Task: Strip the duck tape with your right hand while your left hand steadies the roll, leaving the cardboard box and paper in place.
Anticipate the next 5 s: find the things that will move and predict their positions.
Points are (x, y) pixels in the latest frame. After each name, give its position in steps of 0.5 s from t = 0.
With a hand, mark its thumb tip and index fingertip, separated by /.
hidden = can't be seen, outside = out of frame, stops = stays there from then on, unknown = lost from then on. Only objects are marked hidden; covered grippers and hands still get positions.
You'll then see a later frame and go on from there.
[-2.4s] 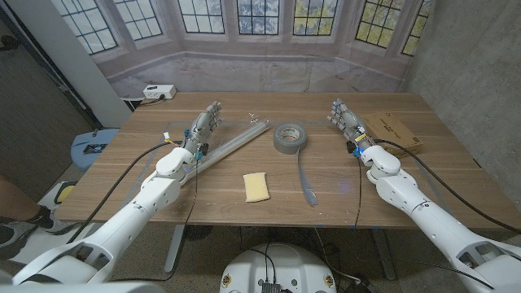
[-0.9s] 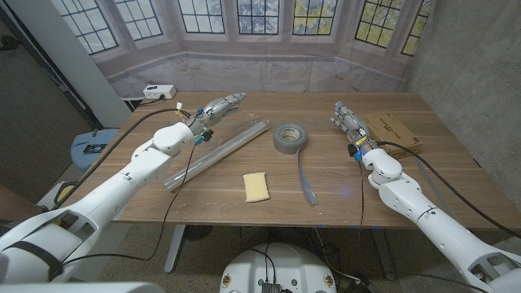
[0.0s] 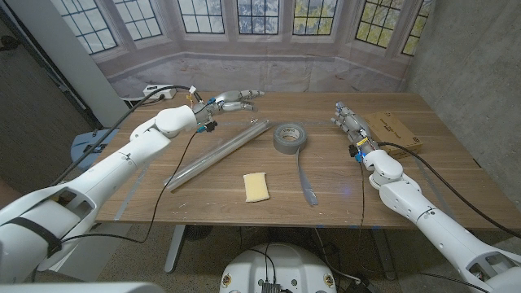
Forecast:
left robot hand: (256, 109)/(265, 94) (260, 116)/(274, 96) (263, 121)/(280, 99) (260, 125)/(282, 103) (255, 126)/(280, 108) (252, 127)/(280, 112) (249, 127)/(280, 114) (248, 127)/(280, 117) (249, 128)/(282, 121) (252, 130)/(282, 125) (253, 132)/(284, 128)
right robot hand: (332, 120)/(338, 103) (334, 119)/(340, 103) (335, 119)/(343, 103) (337, 119)/(345, 103) (339, 119)/(348, 103) (340, 119)/(348, 103) (342, 119)/(350, 103) (343, 120)/(351, 103) stops

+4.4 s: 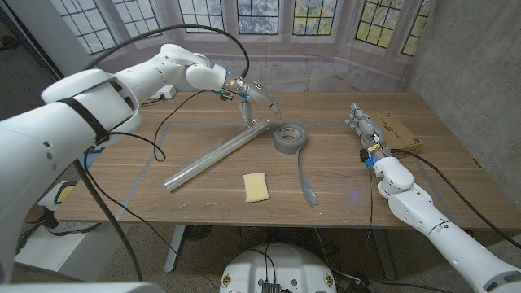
left robot hand: (252, 129)/(282, 125) (252, 132)/(283, 128) (254, 132)/(285, 130) (258, 135)/(287, 130) (261, 137)/(291, 132) (264, 140)/(294, 133) (266, 142)/(295, 134) (267, 143)/(295, 135) stops

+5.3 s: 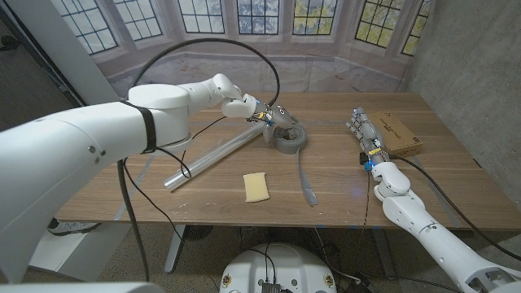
gray duct tape roll: (290, 139) (289, 139) (288, 138) (289, 138) (289, 139) (291, 140) (292, 139) (293, 136) (294, 134) (294, 131) (294, 128)
left robot hand: (268, 144)/(291, 138) (268, 144)/(290, 137) (268, 143)/(288, 137) (269, 143)/(288, 137) (271, 144)/(289, 137) (271, 144)/(289, 137) (272, 142)/(291, 135) (272, 139)/(291, 133) (272, 137)/(291, 130) (272, 133)/(291, 127) (273, 130)/(291, 124)

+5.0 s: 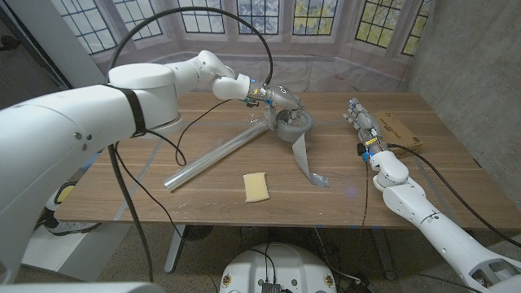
gray duct tape roll: (294, 128) (296, 126) (297, 128) (297, 130) (298, 131) (302, 126) (308, 120) (312, 117) (315, 115) (320, 113) (324, 113)
left robot hand: (273, 130)/(291, 124) (274, 130)/(293, 122) (275, 132)/(293, 124) (275, 134)/(292, 126) (277, 135)/(293, 127) (283, 134)/(296, 124) (290, 132)/(301, 120) (294, 130)/(305, 118) (298, 128)/(308, 117) (303, 123)/(312, 117) (307, 118)/(315, 119)

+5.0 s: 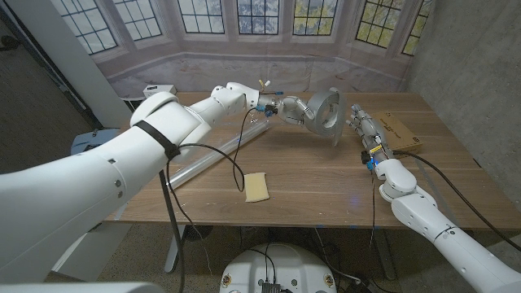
gray duct tape roll: (324, 113) (326, 114) (326, 115) (326, 117) (324, 120) (323, 124) (322, 127) stops
left robot hand: (307, 118)/(315, 119) (309, 115)/(317, 120) (309, 116)/(317, 122) (307, 117)/(316, 125) (305, 119)/(314, 129) (304, 122)/(313, 133) (304, 125)/(313, 136) (303, 126)/(313, 137) stops
right robot hand: (347, 121)/(354, 105) (347, 122)/(353, 106) (347, 123)/(352, 106) (347, 124)/(352, 107) (347, 125)/(351, 109) (347, 127)/(350, 110) (347, 129)/(347, 112) (349, 131)/(345, 115) (353, 132)/(347, 117) (359, 133)/(351, 121) (361, 132)/(359, 125)

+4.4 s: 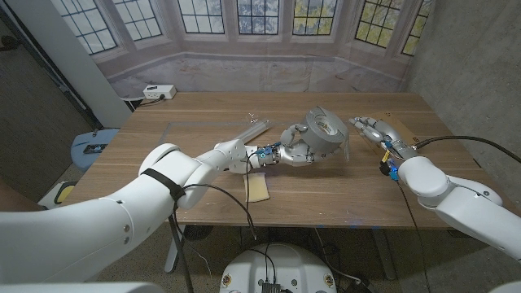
right robot hand: (359, 133)/(349, 120) (361, 132)/(357, 124) (362, 132)/(366, 129) (362, 136)/(372, 134) (360, 141)/(374, 140) (357, 148)/(372, 145) (347, 149)/(364, 147) (334, 150)/(354, 149) (328, 153)/(346, 153) (332, 155)/(347, 154) (338, 159)/(346, 158)

